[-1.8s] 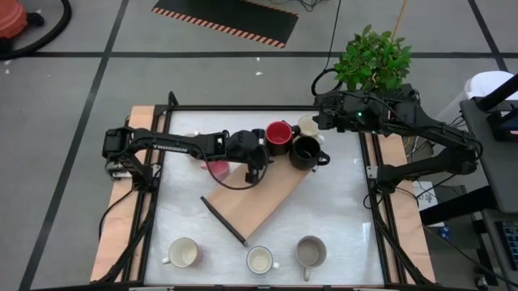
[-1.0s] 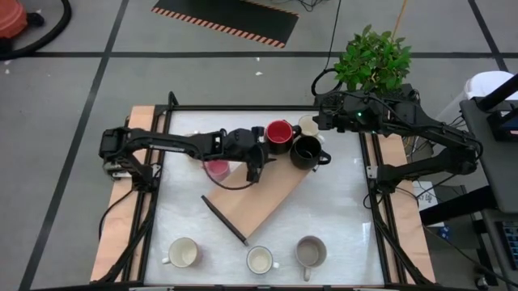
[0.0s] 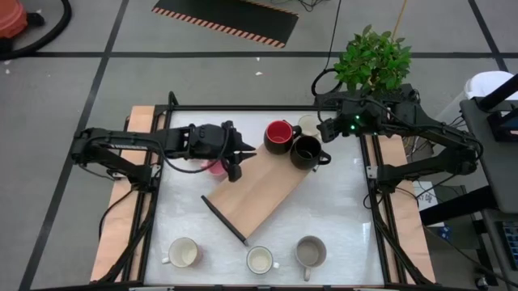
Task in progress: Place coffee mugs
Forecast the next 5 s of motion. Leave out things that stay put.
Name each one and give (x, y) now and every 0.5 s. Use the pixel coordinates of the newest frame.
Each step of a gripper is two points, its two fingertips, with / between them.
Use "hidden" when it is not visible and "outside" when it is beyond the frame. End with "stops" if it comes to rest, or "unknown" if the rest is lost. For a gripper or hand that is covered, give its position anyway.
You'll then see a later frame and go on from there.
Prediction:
robot's left gripper: (254, 148)/(255, 152) (251, 143)/(253, 146) (238, 149)/(240, 152) (228, 145)/(230, 148) (225, 141)/(227, 145) (224, 138)/(226, 141) (223, 130)/(225, 132) (222, 124)/(224, 126) (225, 119)/(227, 121) (229, 121)/(232, 123) (231, 122)/(234, 124)
robot's right gripper: (316, 126)/(326, 122) (323, 128)/(332, 120) (325, 121)/(332, 111) (325, 115)/(333, 106) (319, 122)/(324, 114) (315, 116)/(319, 108) (318, 129)/(318, 121) (317, 135)/(316, 127) (314, 134)/(313, 127) (318, 133)/(318, 127) (322, 130)/(321, 123)

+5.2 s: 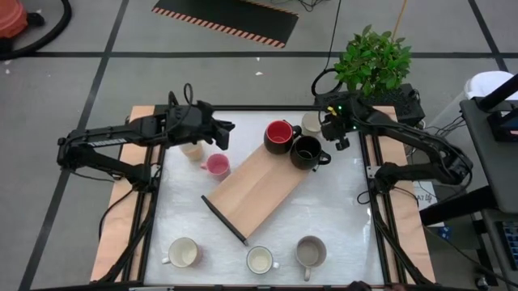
light green mug with white interior: (312, 126) (316, 123) (324, 123) (336, 124) (326, 109) (310, 101) (291, 118) (283, 161) (290, 183) (294, 181) (299, 184)
robot's left gripper: (232, 123)/(234, 125) (232, 125)/(235, 127) (232, 125)/(235, 127) (232, 124)/(235, 127) (232, 124)/(235, 127) (234, 130)/(236, 133) (234, 136)/(236, 139) stops
robot's right gripper: (322, 129)/(320, 123) (321, 128)/(321, 127) (327, 132)/(327, 131) (342, 135)/(342, 135) (329, 120)/(329, 119) (316, 109)/(316, 108) (290, 133)/(290, 132) (293, 182)/(293, 181) (301, 197)/(301, 197) (305, 194)/(305, 194) (306, 196)/(306, 196)

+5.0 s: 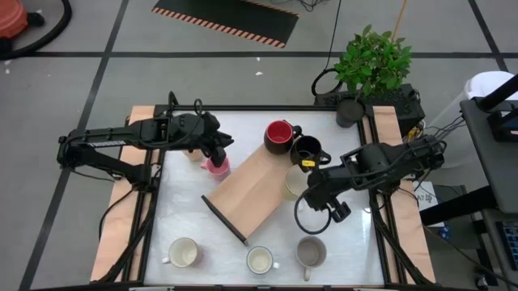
light green mug with white interior: (299, 184) (299, 184) (295, 178) (291, 174) stops
robot's right gripper: (306, 195)/(306, 195) (308, 196)/(307, 196) (306, 190)/(305, 190) (298, 182)/(298, 182) (297, 183)/(297, 183) (299, 185)/(295, 181) (298, 180)/(293, 174) (303, 188)/(298, 181) (308, 206)/(306, 198) (312, 218)/(313, 209) (307, 210)/(310, 202)

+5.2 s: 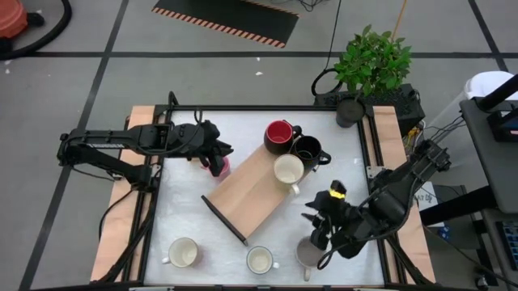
robot's left gripper: (231, 147)/(233, 150) (228, 152)/(230, 156) (226, 154)/(229, 157) (226, 153)/(229, 157) (226, 153)/(229, 157) (226, 153)/(229, 157) (226, 151)/(228, 154) (226, 150)/(228, 154) (225, 154)/(227, 157) (206, 160)/(208, 164) (203, 169)/(206, 173)
robot's right gripper: (303, 213)/(306, 206) (289, 227)/(295, 213) (294, 204)/(303, 190) (292, 191)/(299, 181) (295, 191)/(298, 186) (299, 188)/(302, 184) (301, 186)/(303, 182) (300, 185)/(305, 177) (309, 185)/(316, 174) (318, 178)/(324, 169) (319, 194)/(324, 185)

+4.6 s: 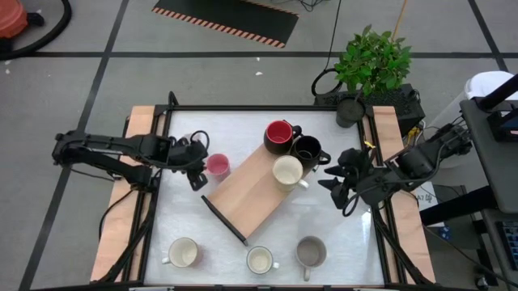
robot's left gripper: (205, 164)/(207, 168) (202, 168)/(206, 175) (200, 158)/(207, 173) (197, 162)/(203, 176) (198, 164)/(203, 179) (200, 164)/(204, 178) (201, 164)/(204, 174) (202, 166)/(205, 177) (202, 159)/(205, 169) (208, 167)/(209, 175) (209, 157)/(210, 165)
robot's right gripper: (318, 180)/(324, 171) (320, 196)/(325, 186) (325, 191)/(330, 182) stops

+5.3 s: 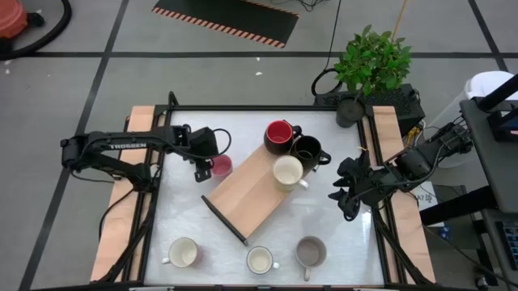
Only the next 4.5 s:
pink mug: (220, 168) (213, 172) (214, 172) (217, 169) (227, 166) (227, 166) (227, 166) (226, 143) (234, 139) (244, 139)
robot's left gripper: (209, 159)/(211, 167) (200, 163)/(201, 171) (203, 163)/(204, 171) (211, 160)/(212, 168) (213, 143)/(218, 150) (216, 151)/(224, 159) (220, 157)/(223, 160) (221, 135)/(222, 135) (211, 121)/(212, 122) (232, 127)/(233, 127)

